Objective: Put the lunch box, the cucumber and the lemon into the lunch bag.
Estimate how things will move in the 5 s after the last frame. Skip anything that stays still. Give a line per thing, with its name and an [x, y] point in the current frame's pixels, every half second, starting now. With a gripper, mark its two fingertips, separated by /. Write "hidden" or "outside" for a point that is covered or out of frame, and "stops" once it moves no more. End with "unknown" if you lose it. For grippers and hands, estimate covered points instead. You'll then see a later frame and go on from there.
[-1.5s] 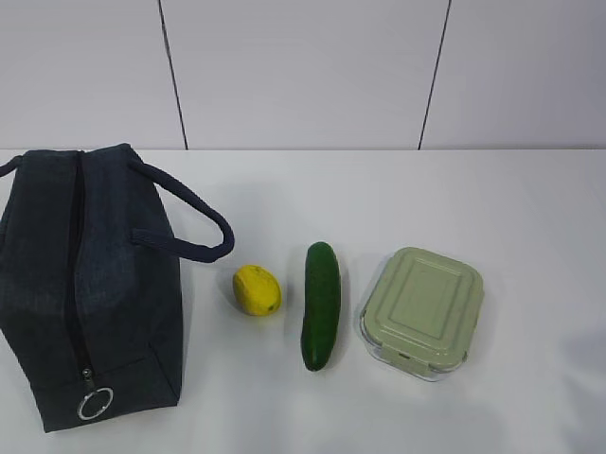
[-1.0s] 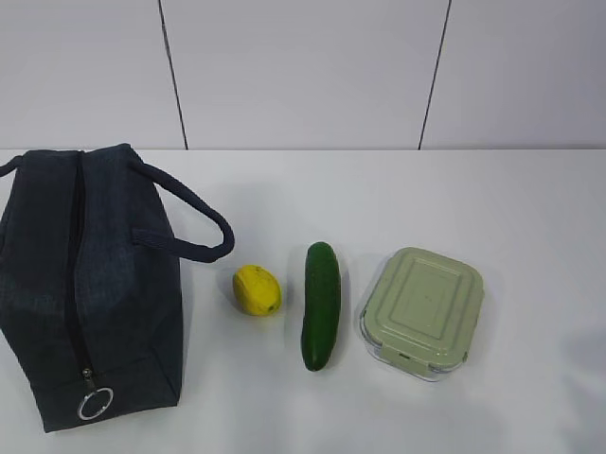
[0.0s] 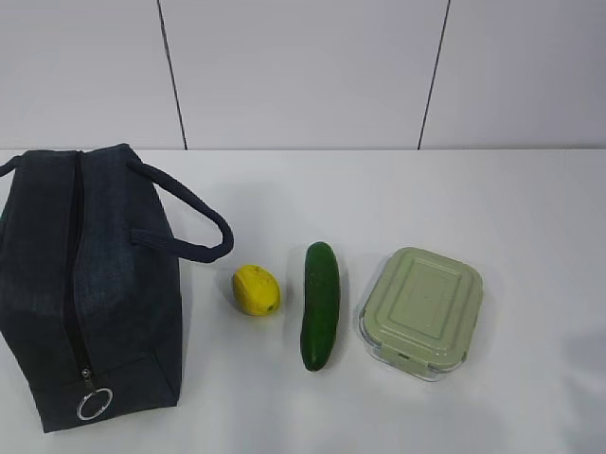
robot's right gripper: outside outside outside outside outside [571, 356]/outside [517, 319]/[569, 349] [469, 303]/[514, 330] [456, 285]/[487, 313] [484, 286]/[505, 312] [500, 303]/[517, 331]

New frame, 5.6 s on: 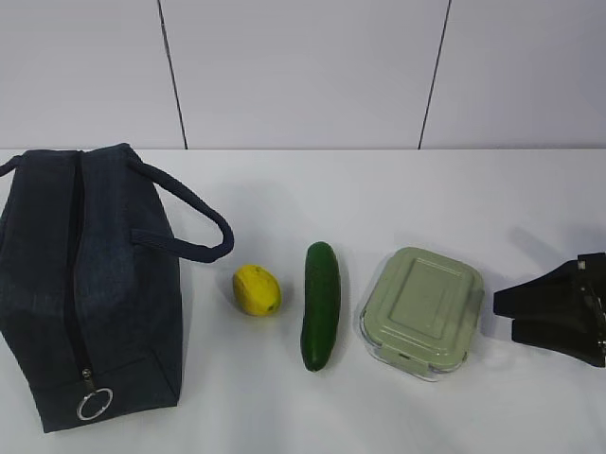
robot's right gripper: [495, 307]/[510, 330] [498, 298]/[522, 331] [486, 298]/[505, 337] [466, 301]/[486, 337] [456, 304]/[473, 343] [453, 301]/[467, 339] [436, 305]/[453, 342] [434, 298]/[450, 334] [433, 296]/[449, 332] [433, 297]/[449, 331] [433, 301]/[450, 335]

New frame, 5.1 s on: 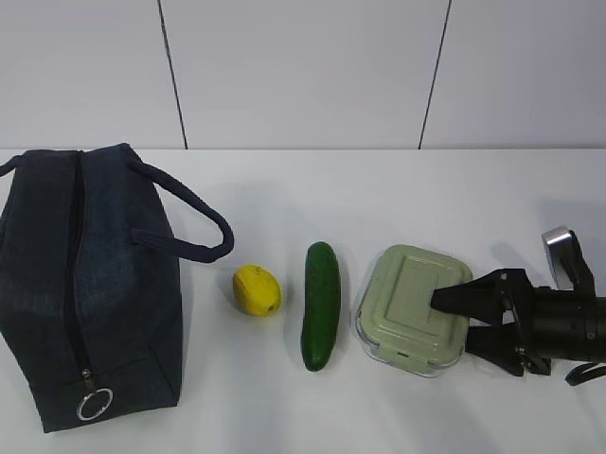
green-lidded lunch box: [414, 310] [412, 312] [410, 313] [408, 313] [408, 313] [406, 313] [399, 314] [396, 315] [395, 315] [392, 316] [389, 318]
robot's right gripper: [433, 301]/[450, 335] [435, 305]/[448, 332] [433, 303]/[446, 327] [430, 304]/[445, 327] [430, 302]/[446, 324] [430, 296]/[446, 318] [421, 305]/[439, 328] [409, 311]/[428, 334] stops

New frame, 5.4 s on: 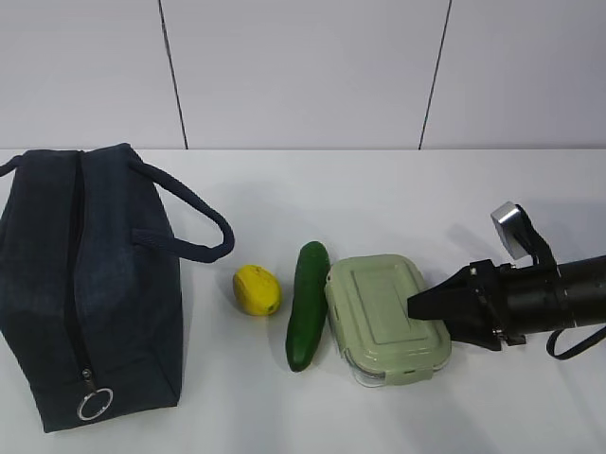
green-lidded lunch box: [387, 320] [387, 322] [387, 325] [386, 327] [386, 330] [391, 327] [391, 324] [393, 307] [394, 271] [383, 204] [328, 169]
robot's right gripper: [410, 313]/[424, 330] [410, 314]/[423, 330] [410, 315]/[423, 331] [410, 316]/[422, 331] [410, 317]/[422, 332] [414, 316]/[426, 329] [415, 311]/[427, 325] [417, 294]/[430, 307] [421, 265]/[433, 278] [413, 192]/[425, 207] [354, 129]/[366, 148]

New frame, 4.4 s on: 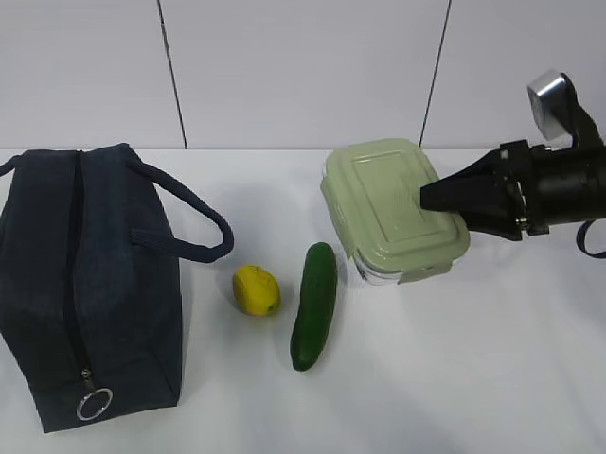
green-lidded lunch box: [394, 211] [339, 176] [284, 141] [225, 124] [185, 128] [145, 142] [119, 170] [152, 211] [171, 231] [159, 220] [152, 233]
navy lunch bag: [91, 287] [91, 287] [91, 287] [91, 287] [91, 287] [103, 299] [103, 303] [102, 286] [102, 286] [104, 287] [107, 288]
robot's left gripper: outside outside outside outside [17, 239]/[43, 226] [44, 250]/[45, 250] [46, 247]/[47, 247] [44, 226]/[45, 225] [54, 216]/[55, 216] [86, 214]/[86, 214] [95, 202]/[96, 201]
robot's right gripper: [420, 202]/[432, 217] [364, 142]/[376, 160] [314, 118]/[327, 139] [266, 107]/[281, 132] [229, 109]/[248, 134] [185, 121]/[208, 146] [160, 148]/[185, 171] [183, 191]/[210, 203] [201, 211]/[228, 218] [180, 200]/[207, 211] [170, 205]/[196, 218]

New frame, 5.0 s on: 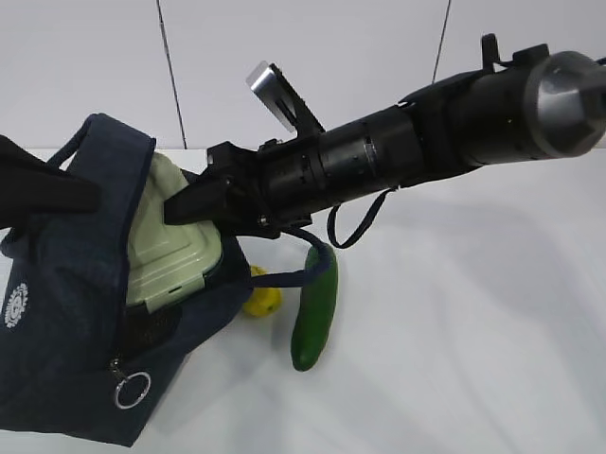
green-lidded lunch box: [151, 234] [154, 239] [154, 244] [145, 263] [142, 288] [149, 302] [150, 305] [148, 305] hidden hidden hidden
navy lunch bag: [107, 288] [113, 287] [115, 287] [117, 288] [120, 288] [123, 287] [122, 287] [111, 290] [93, 297] [76, 303] [72, 304]
robot's left gripper: [95, 201]/[96, 200] [114, 211]/[115, 210] [123, 210]/[123, 210] [123, 210]/[124, 210] [123, 210]/[124, 210] [124, 211]/[124, 210] [125, 212]/[125, 211] [97, 214]/[97, 214] [54, 262]/[54, 261] [7, 287]/[8, 287] outside
robot's right gripper: [171, 209]/[197, 221] [175, 219]/[201, 229] [174, 220]/[200, 229] [166, 235]/[193, 244] [164, 237]/[192, 248] [169, 233]/[195, 245] [222, 196]/[237, 215] [223, 179]/[239, 199] [270, 231]/[292, 238] [311, 236]/[340, 236] [318, 248]/[353, 248]

